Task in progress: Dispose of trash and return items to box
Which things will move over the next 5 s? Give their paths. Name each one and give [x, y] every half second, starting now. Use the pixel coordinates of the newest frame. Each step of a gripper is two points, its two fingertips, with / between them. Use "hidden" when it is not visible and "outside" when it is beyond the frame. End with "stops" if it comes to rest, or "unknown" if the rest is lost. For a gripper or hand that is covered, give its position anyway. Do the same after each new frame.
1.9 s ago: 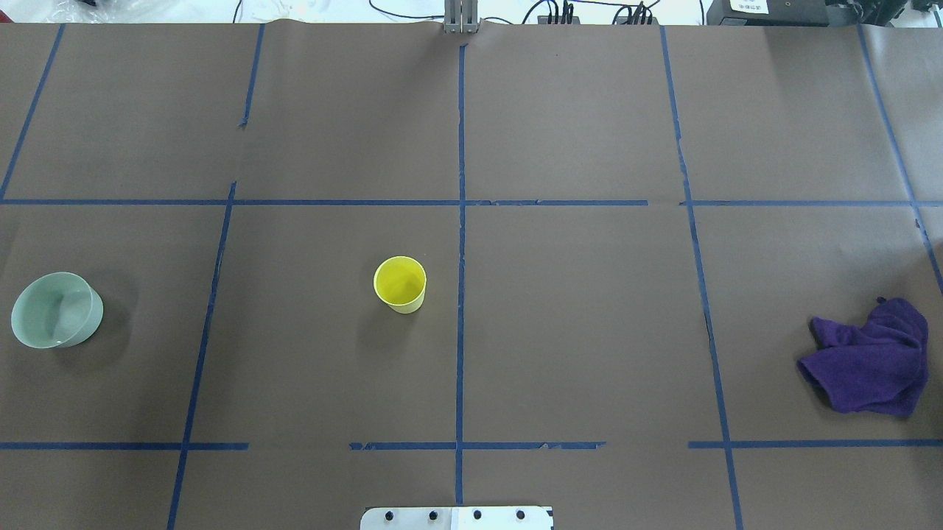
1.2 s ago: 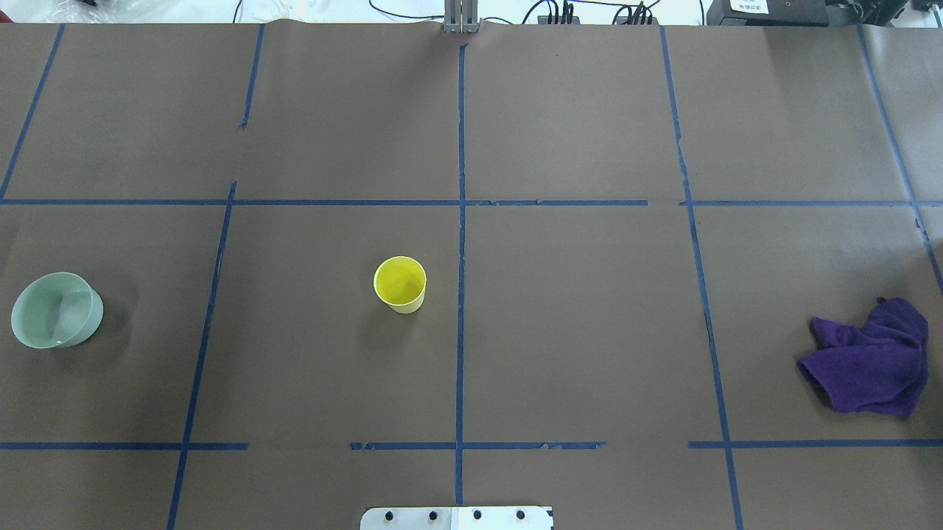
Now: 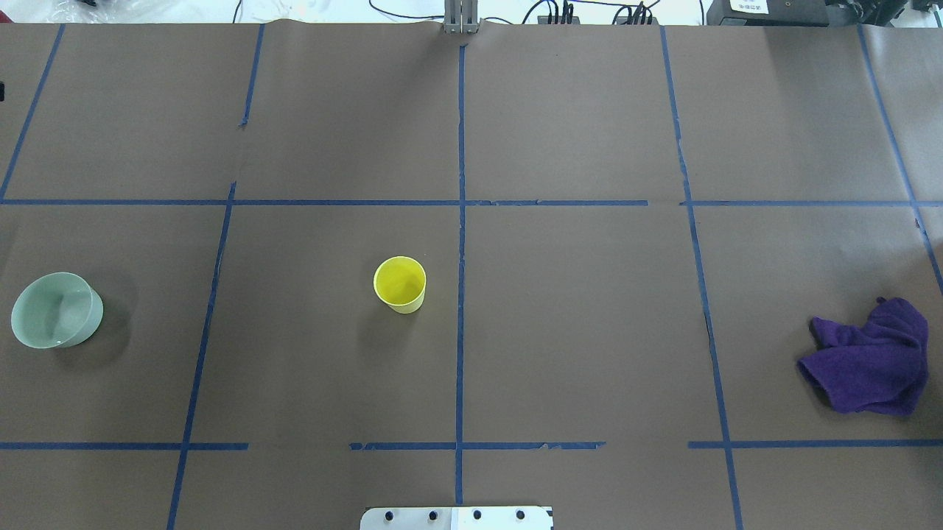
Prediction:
yellow cup: [399, 284] [399, 284] [399, 284] [399, 284] [399, 284] [395, 281] [367, 245] [339, 209] [186, 138] hidden hidden
left gripper: [3, 90]/[2, 96] [186, 122]/[180, 129] [340, 180]/[329, 189] [370, 231]/[353, 240] [395, 273]/[374, 281] [390, 270]/[377, 276] [356, 231]/[345, 238] [321, 192]/[312, 199] [155, 124]/[147, 130] outside outside

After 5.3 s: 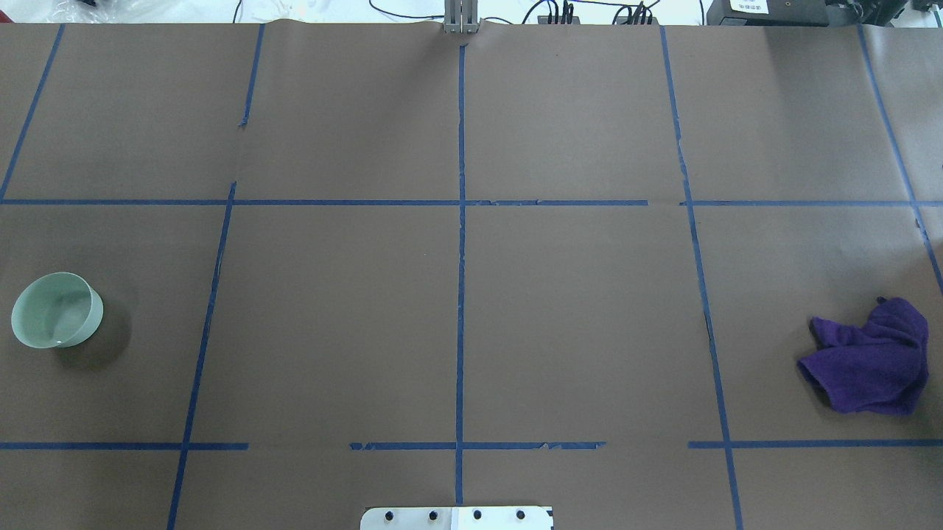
purple cloth: [868, 361] [868, 361] [868, 361] [868, 361] [868, 361] [868, 361] [867, 359] [885, 312] [914, 250] hidden hidden
right gripper: outside outside [939, 174]/[941, 178] [912, 181]/[932, 181] [893, 249]/[914, 253] [881, 332]/[897, 342] [896, 334]/[905, 340] [897, 324]/[905, 330] outside outside outside

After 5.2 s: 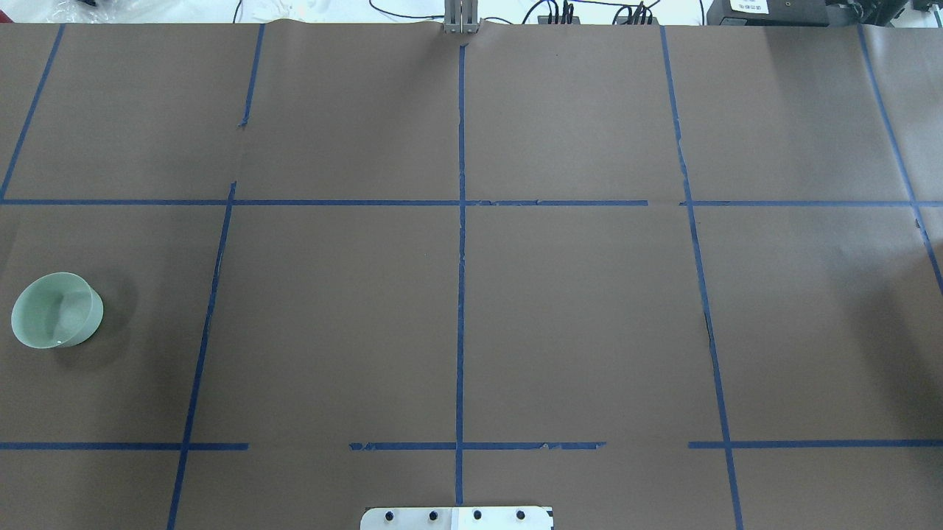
left gripper: outside [26, 272]/[7, 280] [39, 289]/[22, 295] [49, 305]/[34, 310] outside outside outside outside outside outside outside

